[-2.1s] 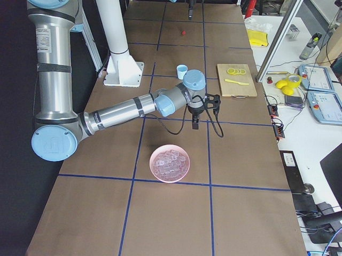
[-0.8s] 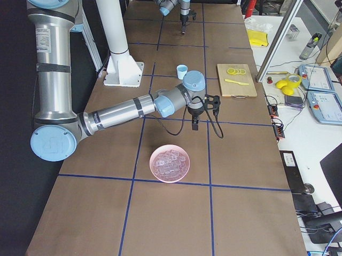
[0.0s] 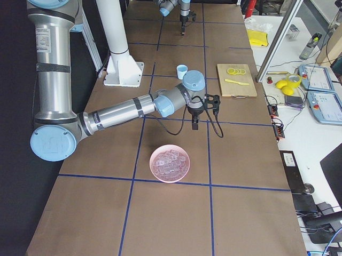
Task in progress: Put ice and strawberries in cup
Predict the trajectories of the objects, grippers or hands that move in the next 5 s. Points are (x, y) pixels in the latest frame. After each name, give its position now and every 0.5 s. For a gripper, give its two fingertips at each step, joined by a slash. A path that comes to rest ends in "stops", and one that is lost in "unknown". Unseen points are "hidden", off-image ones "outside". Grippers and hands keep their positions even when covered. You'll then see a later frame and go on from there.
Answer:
red strawberry: (183, 33) (185, 34) (187, 36) (186, 44) (182, 57) hidden hidden hidden hidden hidden hidden
left gripper: (183, 35)/(183, 33) (185, 36)/(185, 34) (187, 38)/(187, 36) (186, 45)/(186, 43) (182, 59)/(182, 56) (183, 61)/(183, 58) (185, 60)/(185, 57) (188, 48)/(188, 46) (189, 27)/(189, 25) (191, 6)/(191, 5) outside
right gripper: (195, 130)/(195, 127) (194, 130)/(194, 127) (194, 130)/(194, 128) (193, 131)/(193, 128) (193, 130)/(193, 128) (193, 131)/(193, 128) (192, 131)/(192, 128) (189, 137)/(189, 134) (185, 148)/(185, 145) (180, 159)/(180, 156) (176, 171)/(176, 168)

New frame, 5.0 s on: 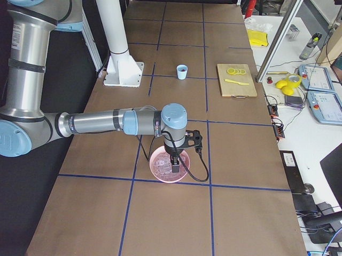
right gripper: (175, 172)/(175, 169) (177, 174)/(177, 171) (177, 175)/(177, 171) (176, 170)/(176, 167) (177, 174)/(177, 171) (179, 179)/(179, 176) (178, 182)/(178, 179) (174, 183)/(174, 180) stops

